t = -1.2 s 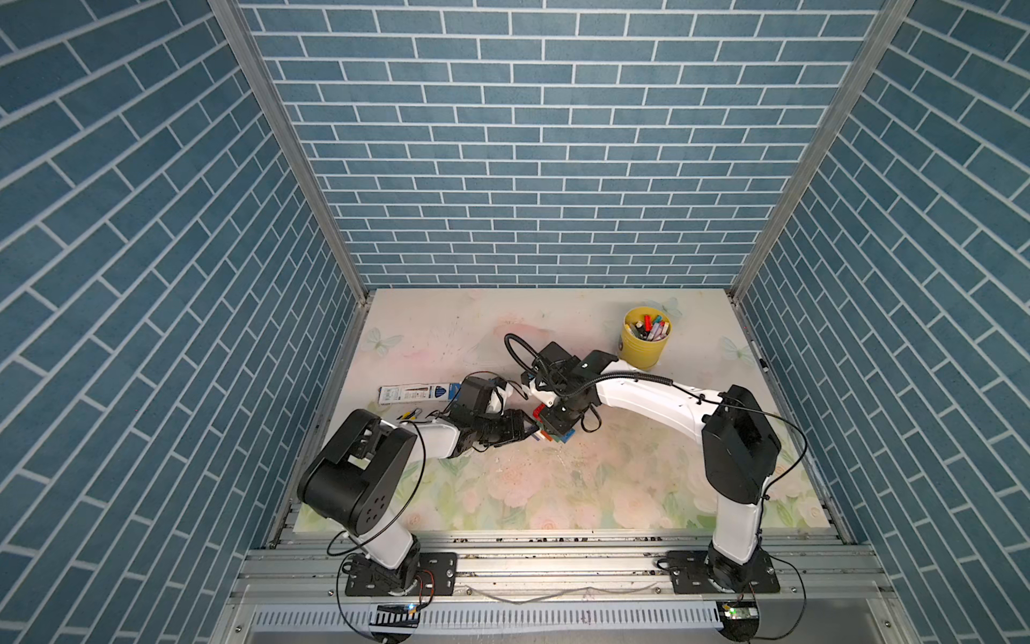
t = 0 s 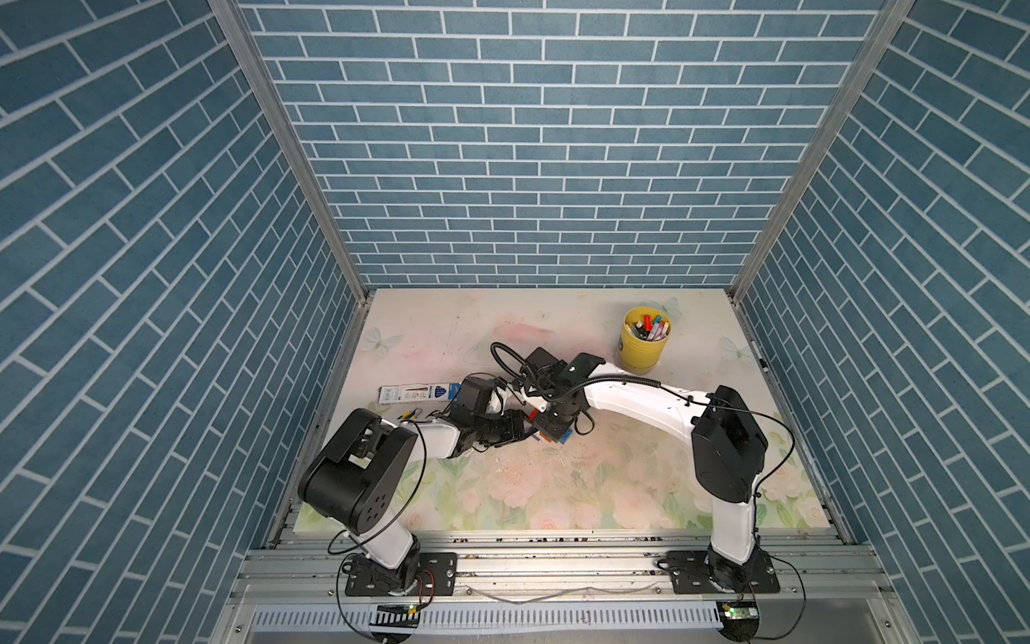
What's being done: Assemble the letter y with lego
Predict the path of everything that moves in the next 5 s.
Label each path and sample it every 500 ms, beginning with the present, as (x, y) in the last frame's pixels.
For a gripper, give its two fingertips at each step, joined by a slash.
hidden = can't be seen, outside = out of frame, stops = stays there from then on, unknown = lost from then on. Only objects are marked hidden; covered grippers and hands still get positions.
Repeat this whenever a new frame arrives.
robot's left gripper: (522, 435)/(537, 430) (522, 434)/(537, 430) (520, 434)/(535, 429) (511, 438)/(528, 432) (501, 439)/(520, 431) (498, 439)/(517, 431) (491, 443)/(510, 434) stops

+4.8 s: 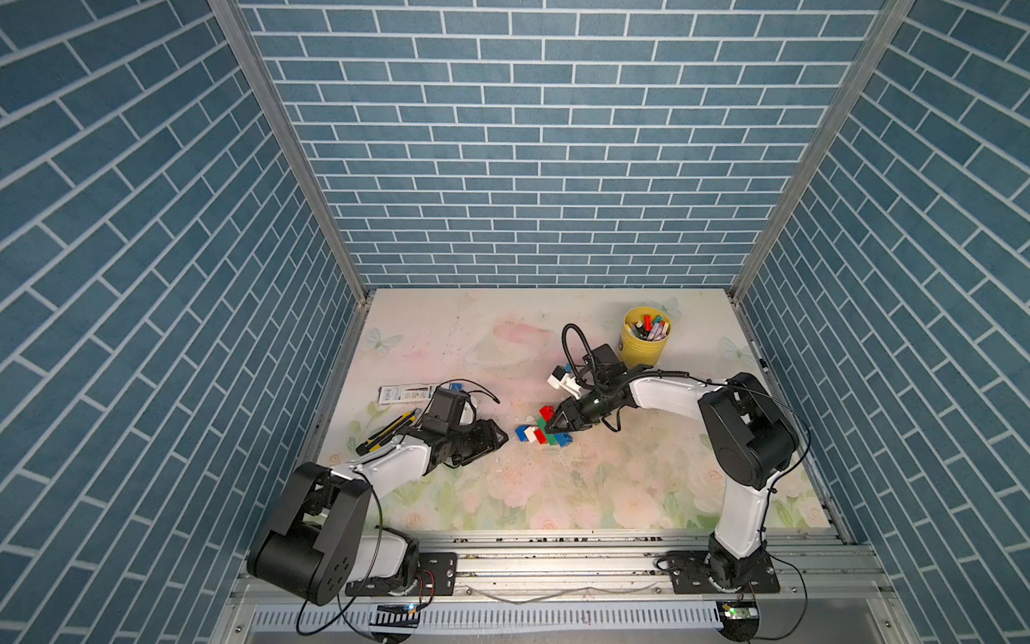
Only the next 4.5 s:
robot's left gripper: (487, 448)/(507, 438) (487, 448)/(507, 438) (487, 448)/(506, 439) (487, 448)/(506, 439) (483, 451)/(503, 441) (481, 451)/(501, 441) (467, 443)/(496, 431) (422, 381)/(465, 371) (373, 386)/(413, 378) (389, 385)/(429, 380)
robot's right gripper: (546, 430)/(553, 430) (550, 428)/(558, 428) (572, 430)/(581, 429) (566, 462)/(573, 459) (562, 430)/(570, 429) (557, 410)/(564, 409) (572, 420)/(589, 418) (667, 380)/(711, 392) (718, 401)/(760, 415) (696, 383)/(736, 394)

